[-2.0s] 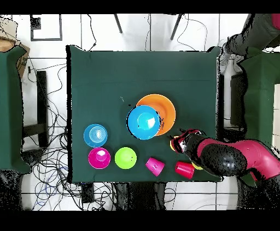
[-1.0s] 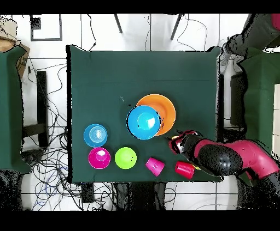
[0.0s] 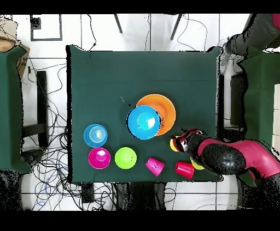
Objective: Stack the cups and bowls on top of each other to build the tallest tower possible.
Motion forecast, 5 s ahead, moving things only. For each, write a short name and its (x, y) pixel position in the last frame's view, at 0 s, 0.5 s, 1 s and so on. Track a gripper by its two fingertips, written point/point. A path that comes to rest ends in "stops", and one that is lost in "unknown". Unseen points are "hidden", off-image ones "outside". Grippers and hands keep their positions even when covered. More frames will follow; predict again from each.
gripper: (173, 135)/(181, 130) (178, 135)/(185, 130) (181, 135)/(189, 131) (182, 136)/(189, 131) (180, 138)/(187, 133) (180, 139)/(187, 135) (180, 141)/(187, 137) (180, 142)/(187, 137) (178, 142)/(184, 138) (175, 142)/(181, 138) (174, 144)/(181, 140)

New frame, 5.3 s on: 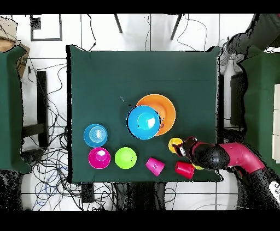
yellow cup: (176, 145) (176, 145) (174, 145) (171, 144) (172, 143) (175, 144) (182, 144) (187, 147) (190, 149) (193, 149) (194, 147)
gripper: (174, 144)/(181, 140) (173, 143)/(179, 139) (172, 141)/(177, 138) (175, 140)/(175, 140) (175, 140)/(175, 140) (179, 140)/(179, 140) (188, 141)/(188, 141) (192, 144)/(192, 144) (196, 145)/(196, 145) (199, 144)/(199, 144) (200, 142)/(200, 142)

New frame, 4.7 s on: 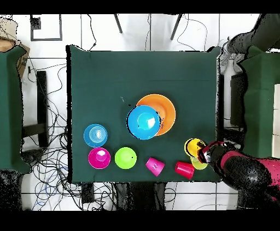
yellow cup: (194, 148) (194, 147) (194, 147) (192, 147) (191, 145) (187, 141) (181, 136) (180, 133) (180, 133) (179, 134) (179, 136)
gripper: (200, 143)/(200, 143) (200, 142)/(200, 142) (200, 142)/(200, 142) (198, 141)/(198, 141) (199, 140)/(199, 140) (195, 134)/(195, 134) (189, 128)/(189, 128) (189, 127)/(189, 127) (189, 127)/(189, 127) (187, 129)/(187, 129) (187, 130)/(187, 130)

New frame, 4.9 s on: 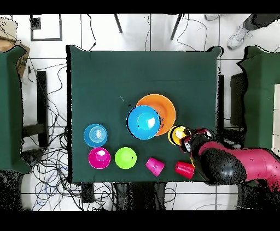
yellow cup: (179, 136) (177, 136) (176, 137) (175, 138) (171, 139) (165, 139) (160, 139) (157, 139) (149, 139) (147, 140) (148, 142)
gripper: (187, 130)/(187, 130) (185, 131)/(185, 131) (184, 132)/(184, 132) (184, 133)/(184, 133) (181, 134)/(181, 134) (175, 134)/(175, 134) (170, 134)/(170, 134) (168, 135)/(168, 135) (160, 134)/(160, 134) (157, 136)/(157, 136) (159, 138)/(159, 138)

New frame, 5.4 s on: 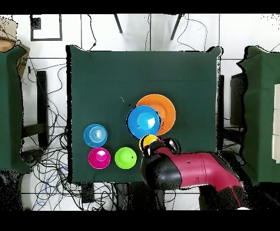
yellow cup: (149, 144) (149, 143) (147, 140) (146, 133) (142, 130) (141, 130) (140, 129) (140, 129) (137, 128) stops
gripper: (160, 140)/(160, 140) (159, 139)/(159, 139) (157, 136)/(157, 136) (156, 128)/(156, 128) (151, 127)/(151, 127) (150, 126)/(150, 126) (149, 125)/(149, 125) (149, 125)/(149, 125) (146, 124)/(146, 124) stops

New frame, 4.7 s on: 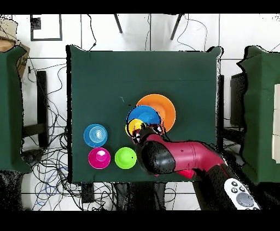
yellow cup: (135, 128) (137, 129) (140, 126) (143, 122) (146, 121) (148, 119) (149, 118) (149, 118) (150, 118) (148, 120) (148, 122)
gripper: (144, 124)/(144, 124) (146, 124)/(146, 124) (150, 122)/(150, 122) (153, 118)/(153, 118) (154, 117)/(154, 117) (157, 115)/(157, 115) (158, 114)/(158, 114) (159, 114)/(159, 114) (160, 115)/(160, 115) (157, 118)/(157, 118) (157, 119)/(157, 119)

